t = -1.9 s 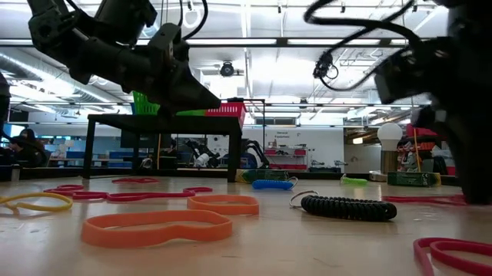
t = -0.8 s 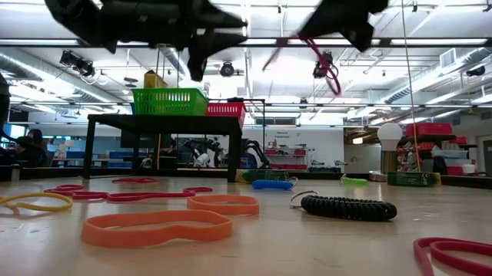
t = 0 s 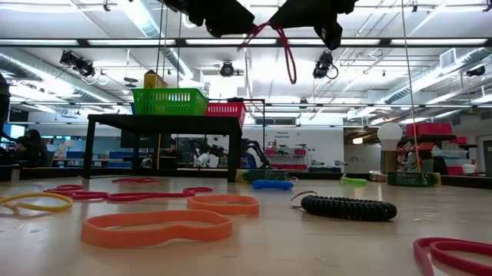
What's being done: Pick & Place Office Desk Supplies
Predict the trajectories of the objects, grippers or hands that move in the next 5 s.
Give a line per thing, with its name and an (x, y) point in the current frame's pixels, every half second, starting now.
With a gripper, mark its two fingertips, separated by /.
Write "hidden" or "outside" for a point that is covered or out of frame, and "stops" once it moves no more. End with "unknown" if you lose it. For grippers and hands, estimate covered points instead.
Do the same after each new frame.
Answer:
red rubber band: (274, 46) (268, 41) (253, 36) (229, 18) (219, 73) hidden hidden hidden hidden hidden hidden
robot's left gripper: (257, 29)/(253, 19) (266, 25)/(259, 19) (256, 30)/(255, 30) (231, 22)/(231, 22) (218, 61)/(218, 61) (220, 99)/(221, 100) (215, 96)/(217, 95) (225, 50)/(225, 50) (240, 42)/(240, 41) (222, 62)/(222, 60) (188, 77)/(188, 76)
robot's right gripper: (272, 25)/(272, 25) (266, 16)/(266, 16) (264, 8)/(264, 9) (263, 7)/(266, 22) (265, 15)/(265, 17) (265, 16)/(265, 17) (265, 16)/(265, 17) (266, 22)/(266, 23) (273, 32)/(273, 32) (286, 55)/(287, 56) (313, 83)/(314, 85)

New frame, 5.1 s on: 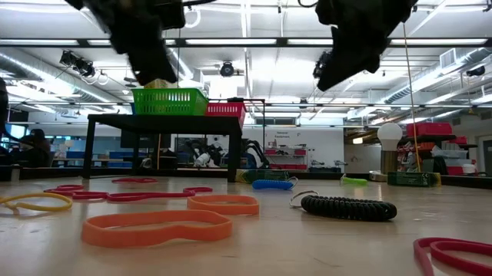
yellow rubber band: (31, 202) (31, 202) (31, 202) (33, 203) (127, 130) (209, 63) (226, 43) (232, 28) (216, 63) (224, 90) hidden
robot's left gripper: (175, 81)/(175, 80) (40, 98)/(27, 87) (38, 154)/outside (33, 214)/(6, 220) (135, 82)/(135, 81) (192, 27)/(192, 27) (220, 10)/(220, 10) (229, 1)/(229, 1) (217, 36)/(217, 36) (224, 79)/(224, 79) (219, 94)/(219, 94)
robot's right gripper: (320, 89)/(321, 90) (325, 92)/(325, 93) (328, 95)/(328, 95) (325, 93)/(325, 93) (318, 89)/(318, 89) (288, 69)/(288, 69) (277, 58)/(278, 59) (274, 53)/(274, 54) stops

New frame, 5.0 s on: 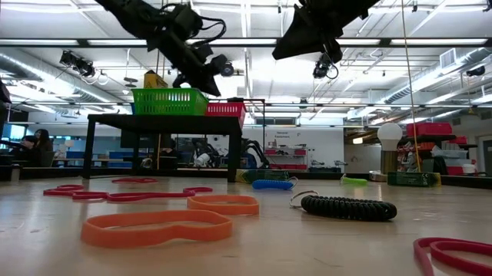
yellow and green crayon box: (262, 176) (262, 176) (262, 176) (262, 176) (262, 176) (262, 176) (262, 176) (264, 177) (267, 177) (265, 177) (284, 179)
blue coil keychain: (274, 185) (274, 185) (274, 185) (274, 185) (274, 185) (274, 185) (274, 185) (274, 185) (274, 185) (278, 185) (298, 187)
robot's left gripper: (219, 94)/(219, 94) (209, 95)/(212, 94) (213, 74)/(220, 70) (235, 33)/(236, 33) (202, 16)/(203, 15) (197, 11)/(197, 11) stops
robot's right gripper: (273, 56)/(274, 56) (274, 58)/(274, 59) (273, 58)/(274, 59) (301, 106)/(302, 107) (303, 136)/(307, 139) (272, 155)/(284, 164) (272, 172)/(278, 175) (286, 170)/(287, 170) (287, 158)/(292, 161) (270, 174)/(278, 179) (281, 176)/(281, 176)

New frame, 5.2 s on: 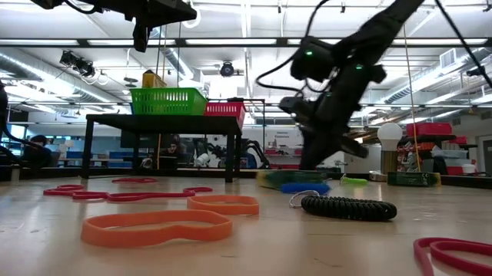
yellow and green crayon box: (291, 179) (310, 181) (329, 182) (336, 182) (333, 175) (324, 155) (323, 147) (322, 154) (321, 157) stops
robot's left gripper: (197, 16)/(197, 15) (196, 16)/(197, 16) (196, 19)/(196, 19) (195, 22)/(196, 21) (195, 24)/(195, 23) (194, 26)/(195, 25) stops
robot's right gripper: (305, 176)/(305, 176) (344, 154)/(351, 159) (328, 143)/(331, 152) (323, 174)/(320, 178) (325, 176)/(325, 177) (324, 137)/(324, 137) (324, 122)/(324, 122) (321, 131)/(321, 131) (320, 133)/(320, 132) (320, 136)/(318, 130) (320, 135)/(317, 122)

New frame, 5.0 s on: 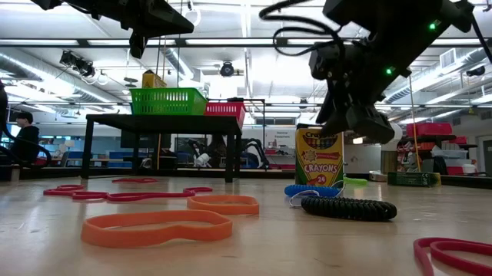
yellow and green crayon box: (320, 159) (320, 159) (320, 159) (319, 157) (293, 139) (243, 112) (250, 140) (239, 149) (234, 151) stops
robot's left gripper: (194, 30)/(194, 29) (193, 30)/(194, 29) (192, 34)/(192, 33) (192, 34)/(192, 34) (185, 32)/(185, 32) (165, 40)/(165, 39) (163, 43)/(163, 42) (162, 48)/(162, 47) (162, 49)/(162, 48) (175, 41)/(175, 40) (208, 48)/(208, 48)
robot's right gripper: (320, 135)/(317, 122) (328, 90)/(329, 89) (343, 112)/(336, 119) (336, 145)/(331, 147) (312, 114)/(308, 116) (248, 98)/(240, 97) (269, 119)/(256, 118) (258, 131)/(243, 128) (253, 133)/(232, 127) (283, 105)/(266, 102) (333, 108)/(333, 108)

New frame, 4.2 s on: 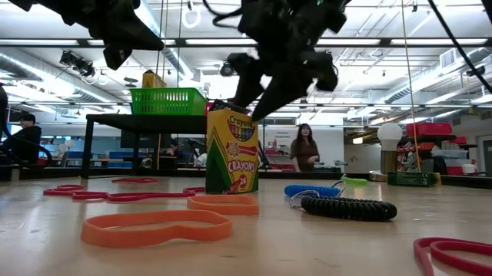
yellow and green crayon box: (233, 151) (233, 151) (233, 151) (233, 151) (233, 151) (233, 151) (233, 151) (233, 151) (218, 111) (203, 71) (183, 67)
robot's left gripper: (163, 47)/(163, 47) (188, 50)/(188, 49) (209, 52)/(210, 49) (212, 64)/(224, 53) (225, 90)/(252, 74) (232, 109)/(262, 95) (220, 127)/(248, 119) (221, 140)/(244, 134) (217, 103)/(227, 99) (202, 51)/(210, 46) (174, 62)/(181, 60)
robot's right gripper: (255, 119)/(234, 114) (307, 102)/(298, 101) (344, 109)/(344, 109) (349, 103)/(349, 104) (348, 103)/(348, 103) (348, 102)/(348, 103) (347, 102)/(347, 102) (346, 101)/(346, 101) (346, 101)/(346, 101) (345, 99)/(345, 99) (342, 96)/(342, 97)

